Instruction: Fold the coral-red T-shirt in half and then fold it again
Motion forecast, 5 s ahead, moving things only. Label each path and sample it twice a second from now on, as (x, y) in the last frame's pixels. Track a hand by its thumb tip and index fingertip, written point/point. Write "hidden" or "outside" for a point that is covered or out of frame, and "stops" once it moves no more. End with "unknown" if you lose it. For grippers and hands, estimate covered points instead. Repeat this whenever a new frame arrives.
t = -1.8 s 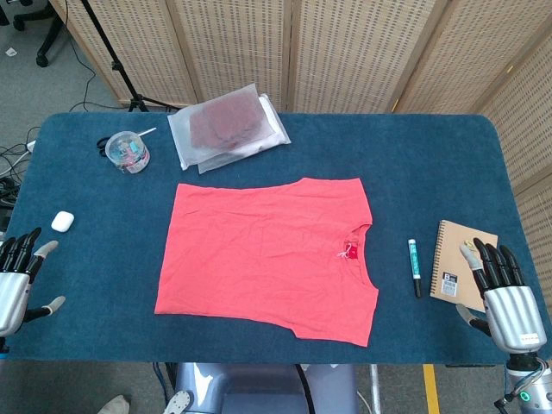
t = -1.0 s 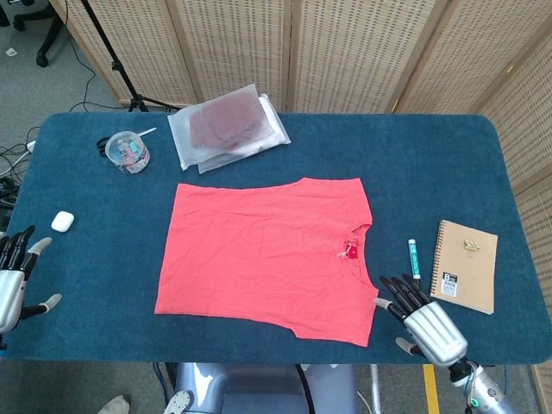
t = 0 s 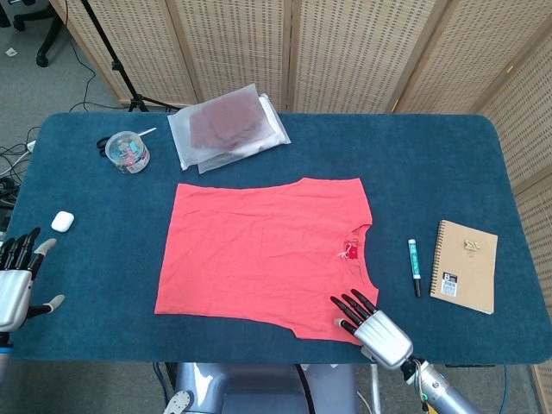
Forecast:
left robot hand: (64, 296)/(56, 240) (63, 296)/(54, 239) (63, 296)/(54, 239) (85, 304)/(84, 247) (119, 315)/(124, 277) (146, 320)/(153, 295) (158, 317)/(164, 294) (163, 316)/(171, 294) (162, 316)/(169, 296) (161, 308)/(167, 297) (160, 303)/(166, 298)
right robot hand: (362, 349)/(336, 322) (358, 347)/(335, 318) (351, 334)/(338, 320) (352, 333)/(339, 319) (352, 332)/(340, 318) (353, 331)/(340, 316) (354, 330)/(341, 314) stops

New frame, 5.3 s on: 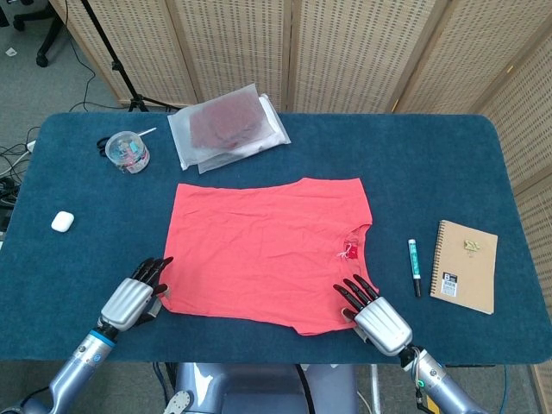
coral-red T-shirt: (269, 255) (267, 263) (264, 288) (263, 304) (265, 294) (266, 274) (268, 267) (269, 262) stops
left robot hand: (160, 303)/(166, 298) (153, 311)/(159, 307) (147, 333)/(155, 330) (144, 346)/(153, 345) (147, 322)/(155, 320) (152, 277)/(159, 273) (160, 253)/(165, 249) (163, 242)/(167, 236) (165, 239)/(169, 231) (163, 238)/(169, 209) (156, 238)/(161, 206)
right robot hand: (354, 328)/(343, 312) (353, 346)/(341, 335) (358, 378)/(342, 369) (360, 398)/(344, 389) (359, 362)/(347, 354) (356, 293)/(349, 285) (354, 250)/(348, 242) (354, 232)/(350, 224) (356, 233)/(347, 215) (360, 240)/(350, 186) (380, 255)/(371, 198)

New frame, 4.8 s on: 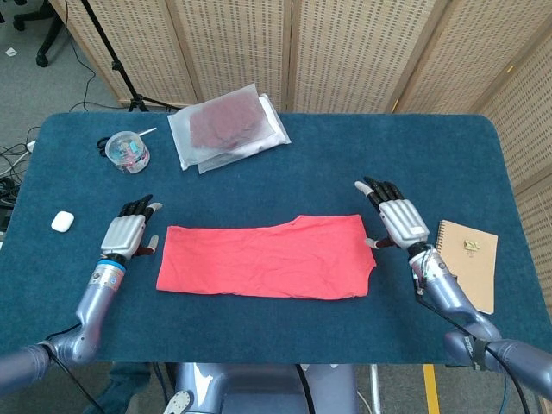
coral-red T-shirt: (269, 260) (269, 260) (269, 260) (269, 260) (269, 260) (269, 260) (266, 258) (225, 251) (182, 247) (177, 246) (192, 246)
left robot hand: (156, 236)/(161, 205) (154, 241)/(161, 206) (163, 241)/(170, 214) (170, 240)/(177, 220) (173, 240)/(177, 227) (175, 241)/(177, 232) (166, 238)/(167, 230) (121, 233)/(122, 224) (78, 229)/(79, 221) (92, 226)/(93, 216) (135, 219)/(139, 207)
right robot hand: (366, 240)/(355, 184) (408, 285)/(403, 228) (412, 294)/(407, 236) (414, 299)/(410, 241) (412, 300)/(409, 242) stops

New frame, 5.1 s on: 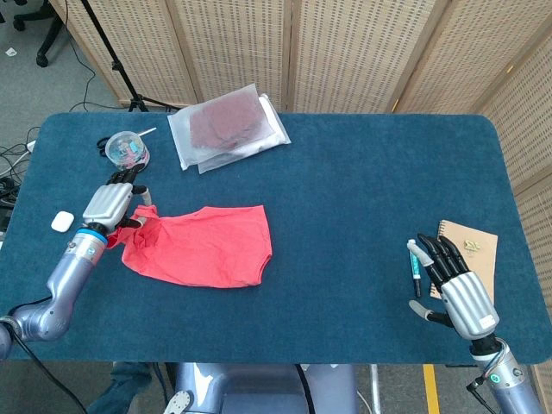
coral-red T-shirt: (196, 247) (209, 247) (217, 248) (220, 247) stops
left robot hand: (145, 217)/(149, 205) (189, 221)/(193, 209) (219, 222)/(224, 210) (241, 227)/(247, 211) (255, 230)/(264, 204) (241, 229)/(247, 178) (199, 248)/(209, 200) (205, 241)/(216, 199) (211, 238)/(218, 224) (212, 230)/(215, 222) (228, 245)/(228, 237)
right robot hand: (411, 302)/(408, 244) (413, 299)/(414, 240) (420, 295)/(424, 234) (424, 292)/(430, 230) (426, 292)/(433, 229) (424, 294)/(430, 232) (421, 296)/(427, 235) stops

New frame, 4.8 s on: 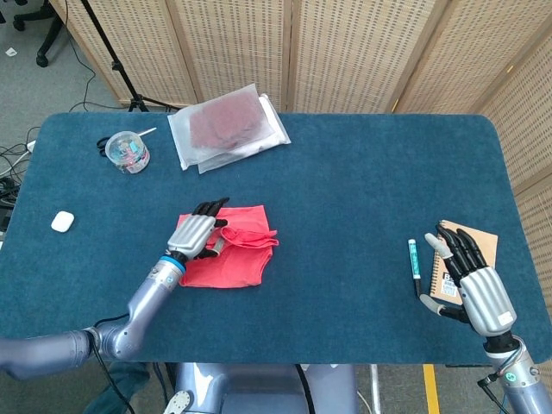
left robot hand: (222, 240)/(222, 231) (238, 254)/(238, 245) (251, 266)/(251, 257) (255, 276)/(257, 259) (244, 284)/(257, 234) (214, 269)/(225, 219) (200, 264)/(209, 216) (187, 266)/(193, 222) (180, 267)/(184, 225) (175, 263)/(178, 219) (169, 256)/(172, 209)

